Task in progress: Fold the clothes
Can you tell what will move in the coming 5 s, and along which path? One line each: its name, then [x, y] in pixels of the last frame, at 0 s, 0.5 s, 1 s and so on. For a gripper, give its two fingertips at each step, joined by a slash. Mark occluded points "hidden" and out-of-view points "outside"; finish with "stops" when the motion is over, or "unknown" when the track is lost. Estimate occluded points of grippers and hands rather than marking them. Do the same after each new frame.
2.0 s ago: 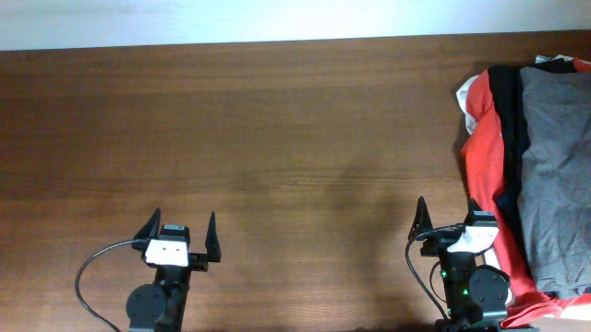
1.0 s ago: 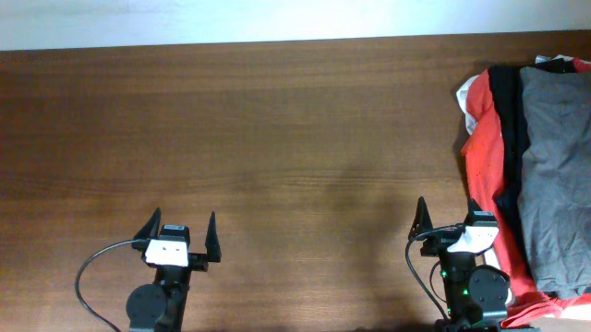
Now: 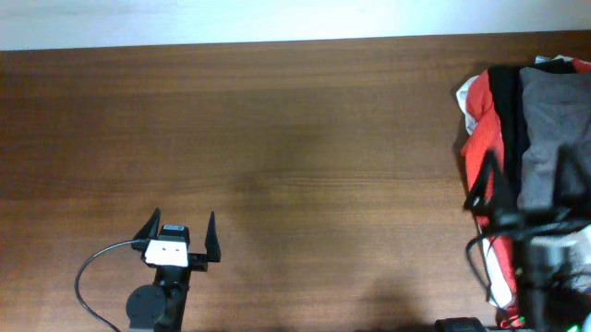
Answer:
grey shorts: [560, 180] [560, 180] [560, 180] [496, 171] [432, 161] [316, 163] stops
robot's right gripper: [492, 144]/[563, 141] [574, 18]/outside [522, 82]/[537, 83] [529, 85]/[530, 85] [309, 98]/[309, 98] [259, 100]/[293, 89] [419, 140]/[440, 144] [400, 137]/[417, 137] [406, 135]/[419, 136] [406, 155]/[421, 162] [401, 153]/[411, 159]

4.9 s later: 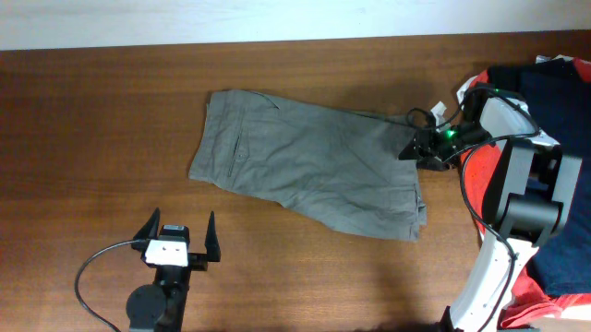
robot's right gripper: [400, 157]/[411, 164] [403, 149]/[413, 154] [410, 126]/[423, 129] [402, 126]/[415, 120] [410, 124]/[410, 124] [379, 145]/[379, 144] [375, 133]/[394, 122] [403, 120]/[427, 110] [403, 128]/[412, 126] [405, 129]/[405, 129] [390, 128]/[390, 128]

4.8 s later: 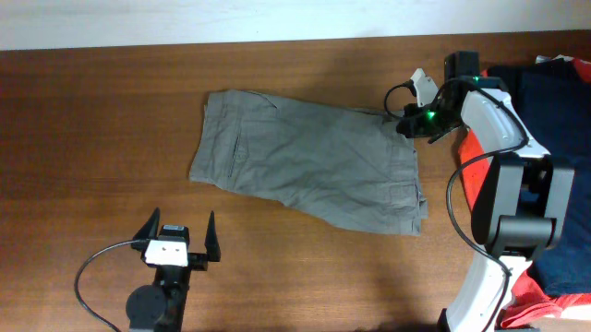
grey shorts: [316, 160] [316, 160] [316, 161] [316, 162] [315, 170] stops
robot's left gripper: [160, 208]/[211, 212] [159, 145]/[213, 159] [165, 121]/[205, 122] [188, 128]/[218, 114] [189, 119]/[218, 99] [211, 112]/[235, 90] [206, 108]/[223, 91] [204, 105]/[218, 92] [206, 99]/[206, 99] [198, 190]/[198, 190] [201, 209]/[201, 209]
robot's right gripper: [399, 129]/[399, 129] [388, 117]/[388, 117] [376, 165]/[376, 165] [347, 194]/[347, 193] [313, 237]/[313, 237] [314, 237]/[314, 236] [314, 237]/[314, 236] [314, 236]/[314, 236] [313, 235]/[313, 235] [340, 205]/[340, 205] [365, 224]/[365, 224]

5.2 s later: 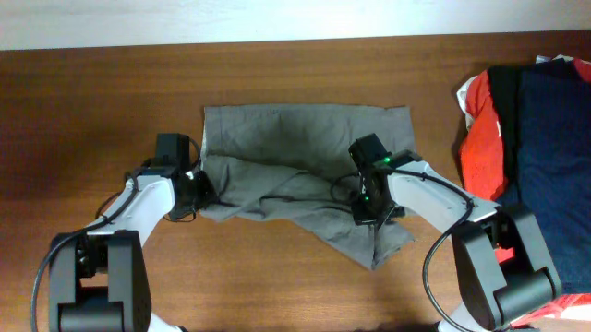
grey shorts: [312, 172] [309, 134] [302, 160] [297, 177] [296, 180] [297, 179] [297, 181] stops
robot's left gripper: [202, 200]/[202, 200] [202, 158]/[202, 158] [176, 207]/[179, 206] [138, 224]/[184, 211] [202, 192]/[202, 192] [191, 133]/[192, 133] [221, 168]/[221, 168] [209, 179]/[209, 179] [212, 204]/[212, 204] [211, 181]/[211, 181] [202, 153]/[202, 153]
robot's right gripper: [369, 217]/[369, 217] [354, 178]/[354, 178] [378, 252]/[378, 252] [345, 290]/[370, 290] [376, 224]/[376, 224] [365, 216]/[374, 217] [359, 306]/[359, 307] [373, 229]/[375, 229] [395, 232]/[396, 232] [388, 245]/[389, 245] [404, 228]/[408, 230]

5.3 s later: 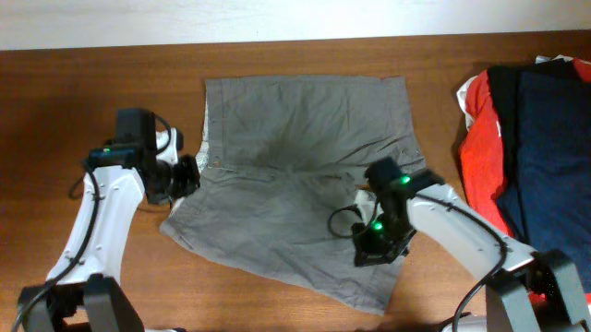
robot's left gripper: [197, 183]/[197, 183] [197, 184]/[197, 184] [233, 142]/[233, 142] [214, 104]/[214, 104] [199, 161]/[199, 161] [206, 180]/[206, 180] [148, 180]/[148, 180] [176, 221]/[176, 221] [176, 219]/[176, 219] [178, 217]/[178, 217] [178, 214]/[178, 214]
robot's right gripper: [357, 265]/[357, 265] [328, 233]/[328, 232] [398, 173]/[398, 173] [396, 151]/[400, 152] [391, 199]/[391, 199] [406, 185]/[408, 185] [368, 244]/[373, 243] [362, 297]/[371, 296] [362, 304]/[378, 295] [352, 275]/[363, 263] [335, 293]/[351, 268]

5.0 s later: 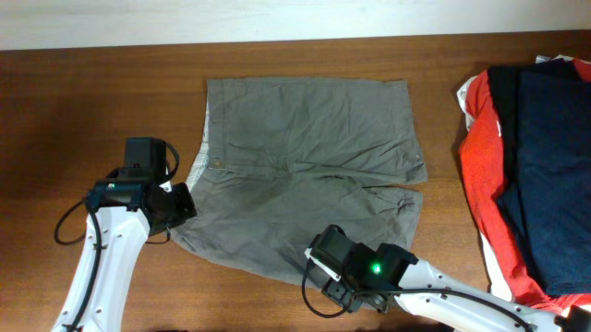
grey shorts: [300, 184] [300, 184] [300, 184] [300, 184] [300, 184] [300, 189] [302, 172] [304, 154] [298, 142] [288, 134] [288, 134]
robot's left gripper: [178, 214]/[178, 214] [178, 214]/[178, 214] [177, 216]/[179, 215] [173, 249]/[194, 238] [187, 247]/[201, 236] [193, 253]/[193, 253] [176, 179]/[176, 179] [195, 102]/[195, 102] [208, 90]/[209, 90] [201, 104]/[201, 104] [214, 125]/[214, 125]
robot's right gripper: [335, 293]/[351, 268] [325, 286]/[337, 267] [322, 294]/[333, 281] [329, 291]/[329, 291] [329, 291]/[329, 291] [331, 292]/[331, 292] [348, 194]/[348, 194] [338, 104]/[338, 104] [325, 88]/[349, 63] [342, 114]/[345, 112] [322, 132]/[340, 121]

